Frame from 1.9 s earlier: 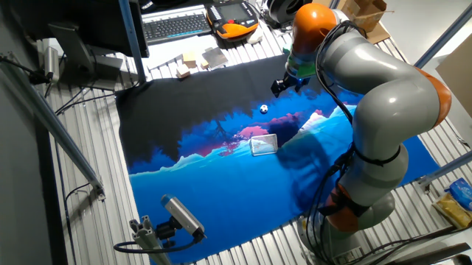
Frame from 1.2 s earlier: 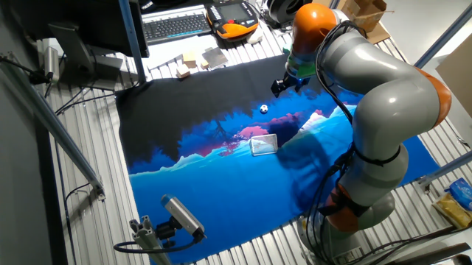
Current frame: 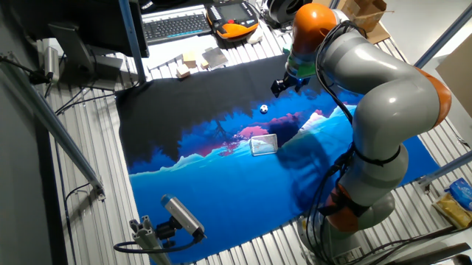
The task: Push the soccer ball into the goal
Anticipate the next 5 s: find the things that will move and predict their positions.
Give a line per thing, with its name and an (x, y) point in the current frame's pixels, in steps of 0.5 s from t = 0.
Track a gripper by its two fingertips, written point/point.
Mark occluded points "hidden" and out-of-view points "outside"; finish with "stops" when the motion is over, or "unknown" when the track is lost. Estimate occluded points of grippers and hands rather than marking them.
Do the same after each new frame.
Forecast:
gripper: (276, 95)/(295, 90) (277, 95)/(293, 93) (281, 95)/(288, 94) (285, 95)/(285, 95) stops

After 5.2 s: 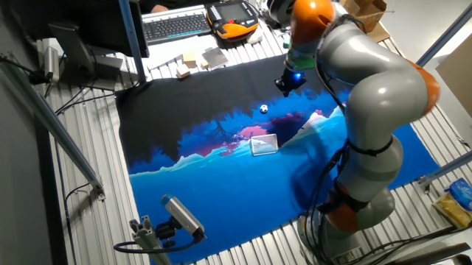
gripper: (284, 95)/(284, 95) (284, 95)/(284, 95) (284, 94)/(284, 94) (284, 94)/(284, 94) (284, 94)/(284, 94) (284, 93)/(284, 93) (278, 88)/(278, 88) (269, 86)/(271, 86) (266, 90)/(268, 91) (264, 94)/(268, 94) (261, 101)/(267, 102)

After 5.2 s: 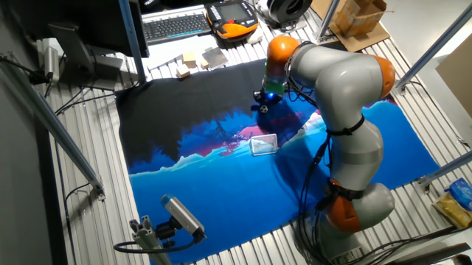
small soccer ball: (264, 109) (263, 112) (261, 116) (258, 121) (261, 124) (266, 126) (266, 126) (265, 125) (265, 126) (263, 130) (266, 132)
gripper: (260, 104)/(266, 105) (259, 108)/(264, 109) (258, 111)/(263, 112) (254, 115)/(260, 116) (255, 119)/(257, 119) (255, 120)/(257, 119) (256, 116)/(262, 116) (260, 114)/(266, 114) (261, 117)/(267, 118) (262, 124)/(264, 124) (260, 124)/(262, 124)

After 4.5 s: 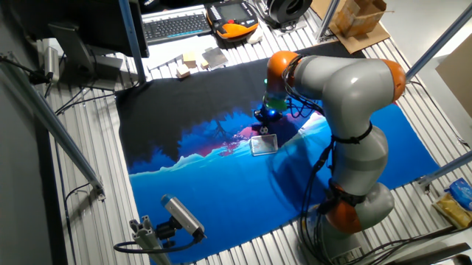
small soccer ball: (263, 130) (266, 132) (266, 133) (265, 134) (265, 134) (265, 134) (265, 134) (266, 135) (267, 137) stops

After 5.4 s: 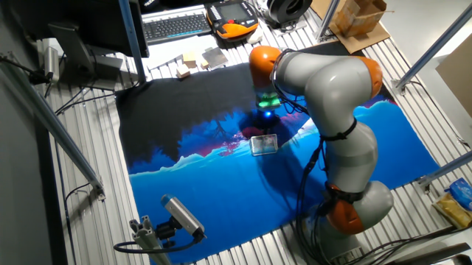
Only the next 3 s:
gripper: (264, 132)/(264, 132) (265, 134)/(265, 134) (266, 136)/(266, 136) (265, 131)/(265, 131) (268, 119)/(268, 119) (277, 111)/(277, 111) (281, 111)/(281, 111)

